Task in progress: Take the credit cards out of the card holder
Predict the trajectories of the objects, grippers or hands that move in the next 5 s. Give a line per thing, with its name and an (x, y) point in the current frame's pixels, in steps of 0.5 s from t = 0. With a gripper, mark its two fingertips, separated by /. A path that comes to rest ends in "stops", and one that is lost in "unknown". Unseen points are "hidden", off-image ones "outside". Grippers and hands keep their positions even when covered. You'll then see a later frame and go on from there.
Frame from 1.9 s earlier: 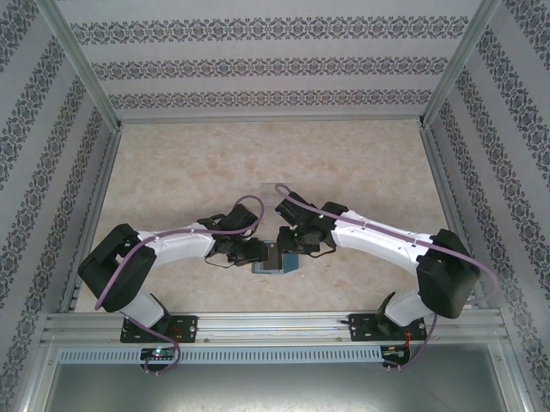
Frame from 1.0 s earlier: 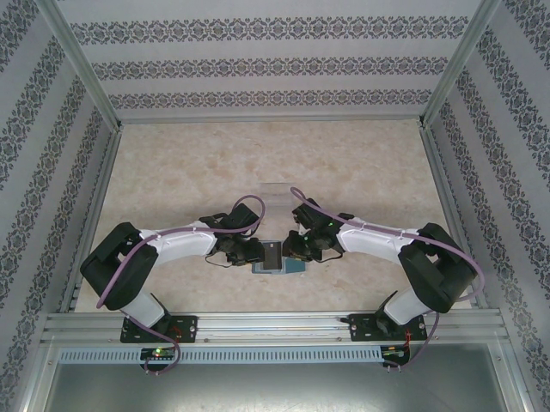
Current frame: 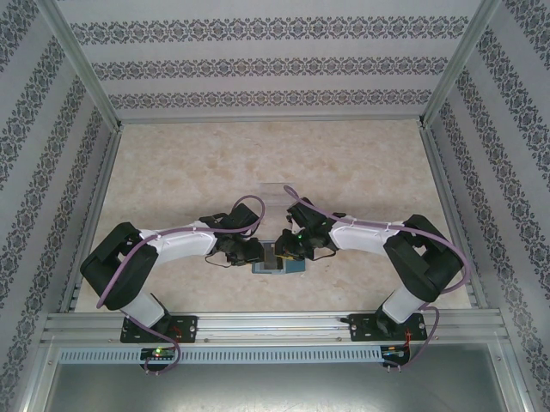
black credit card: (273, 256) (275, 256) (278, 255) (278, 255) (277, 255) (278, 255) (283, 256) (289, 256) (290, 256) (285, 254) (284, 252)
robot's left gripper: (257, 261)/(263, 260) (257, 260)/(262, 259) (262, 251)/(267, 251) (264, 256)/(266, 256) (265, 256)/(266, 256) (265, 256)/(266, 256) (266, 256)/(267, 256) (266, 256)/(267, 256) (266, 259)/(268, 259) (254, 261)/(263, 260) (252, 261)/(262, 260)
robot's right gripper: (277, 251)/(282, 253) (278, 248)/(285, 250) (281, 250)/(287, 252) (284, 249)/(291, 251) (282, 251)/(288, 252) (281, 250)/(285, 251) (291, 248)/(294, 249) (298, 252)/(301, 253) (295, 248)/(298, 249) (287, 246)/(292, 247) (286, 247)/(288, 248)

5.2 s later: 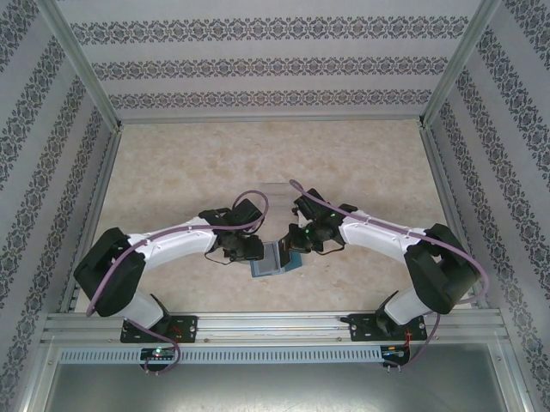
black credit card: (284, 251) (284, 229) (280, 211) (280, 204) (277, 198) (277, 202) (278, 210) stops
robot's left gripper: (251, 257)/(261, 256) (239, 246)/(251, 245) (216, 251)/(231, 250) (199, 248)/(216, 245) (191, 232)/(208, 233) (188, 231)/(205, 232) (188, 231)/(205, 232) (188, 231)/(205, 232) (189, 231)/(207, 232) (213, 232)/(229, 230) (240, 234)/(251, 231)
robot's right gripper: (288, 246)/(289, 246) (290, 223)/(290, 223) (283, 206)/(283, 206) (285, 200)/(285, 199) (280, 193)/(280, 192) (280, 196)/(280, 196) (280, 205)/(280, 204) (280, 211)/(280, 208) (279, 198)/(279, 193) (275, 210)/(277, 206) (283, 227)/(288, 224)

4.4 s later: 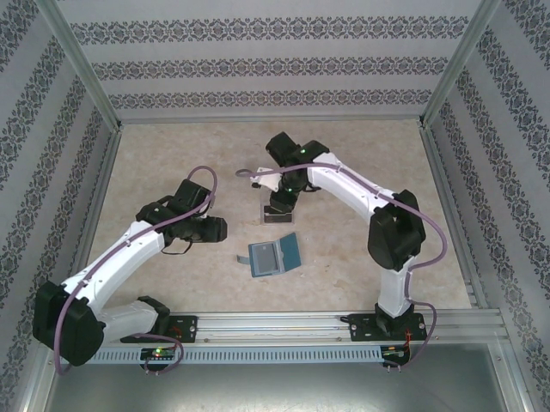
robot's left gripper: (206, 232)/(222, 231) (235, 232)/(247, 229) (254, 247)/(261, 245) (251, 258)/(252, 258) (251, 260)/(252, 259) (251, 260)/(252, 259) (250, 260)/(251, 260) (249, 260)/(250, 260) (249, 260)/(250, 260) (250, 256)/(251, 256) (257, 250)/(259, 249)
robot's right gripper: (278, 203)/(279, 199) (278, 225)/(282, 222) (286, 232)/(292, 232) (272, 247)/(277, 247) (259, 254)/(263, 255) (261, 258)/(267, 258) (269, 257)/(281, 256) (280, 256)/(297, 253) (291, 254)/(308, 250) (298, 264)/(312, 261) (293, 261)/(304, 260)

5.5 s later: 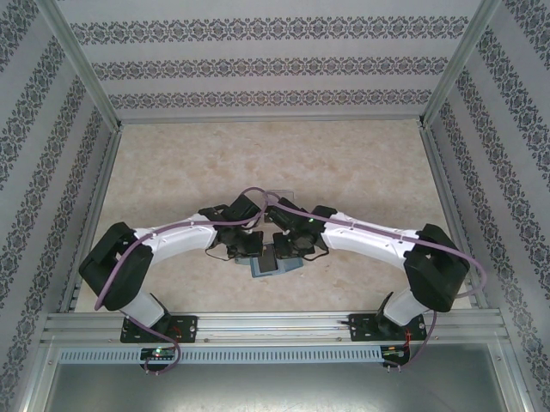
dark gray credit card: (267, 257) (268, 257) (269, 257) (271, 257) (274, 257) (281, 259) stops
robot's left gripper: (260, 254)/(261, 254) (260, 259)/(261, 259) (260, 259)/(261, 259) (259, 259)/(260, 259) (259, 259)/(259, 259) (260, 255)/(261, 255) (272, 253)/(273, 253) stops
robot's right gripper: (281, 250)/(287, 249) (271, 249)/(275, 249) (269, 252)/(274, 252) (269, 250)/(279, 251) (281, 249)/(292, 250) (291, 257)/(302, 259) (284, 250)/(293, 252) (284, 253)/(292, 255) (288, 253)/(295, 255) (286, 253)/(291, 255) (287, 253)/(288, 253)

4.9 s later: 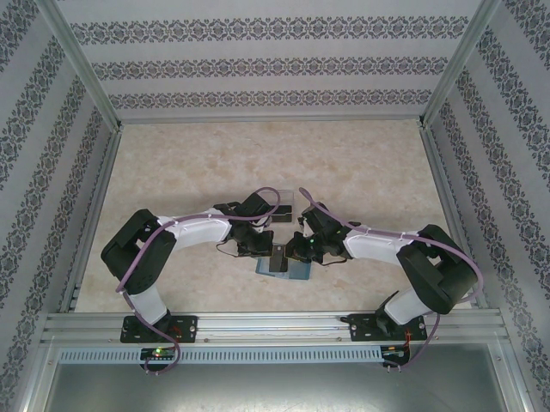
blue card holder: (284, 261) (284, 261) (283, 261) (283, 261) (281, 260) (275, 257) stops
dark gray credit card: (279, 258) (284, 258) (286, 259) (288, 260) (288, 260) (280, 254) (283, 245) (285, 235) (286, 226) (282, 218) (278, 209)
robot's left gripper: (270, 255)/(271, 255) (270, 255)/(271, 255) (270, 255)/(271, 255) (271, 255)/(271, 255) (270, 255)/(271, 255) (260, 258)/(261, 258) (252, 259)/(254, 259) (237, 249)/(241, 248) (211, 238)/(216, 237) (199, 232)/(205, 232) (197, 231)/(203, 231)
robot's right gripper: (286, 253)/(289, 254) (290, 252)/(291, 252) (304, 253)/(304, 253) (299, 255)/(302, 256) (292, 256)/(293, 256) (284, 250)/(285, 250) (286, 247)/(287, 247) (290, 230)/(290, 230) (291, 222)/(291, 221) (286, 212)/(286, 212) (281, 204)/(281, 203)

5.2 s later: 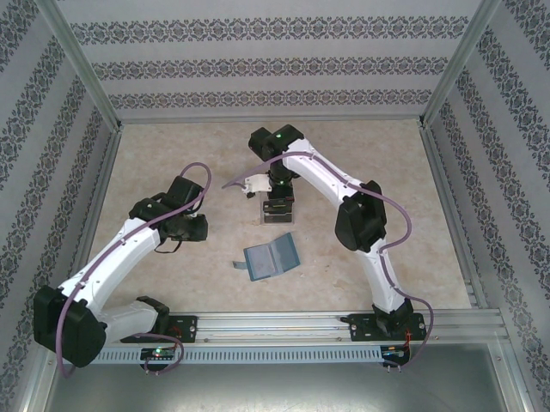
robot's left gripper: (196, 230)/(203, 231) (196, 230)/(203, 230) (196, 230)/(203, 230) (196, 230)/(203, 230) (197, 231)/(204, 231) (208, 235)/(215, 234) (233, 241)/(239, 240) (250, 246)/(256, 246) (248, 253)/(250, 253) (247, 258)/(248, 258) (247, 260)/(247, 260)
robot's right gripper: (280, 202)/(280, 201) (280, 201)/(280, 201) (281, 205)/(281, 204) (280, 209)/(280, 208) (280, 203)/(280, 200) (285, 219)/(286, 216) (285, 239)/(288, 236) (284, 244)/(287, 242) (272, 238)/(274, 238) (257, 246)/(259, 247) (251, 254)/(255, 254)

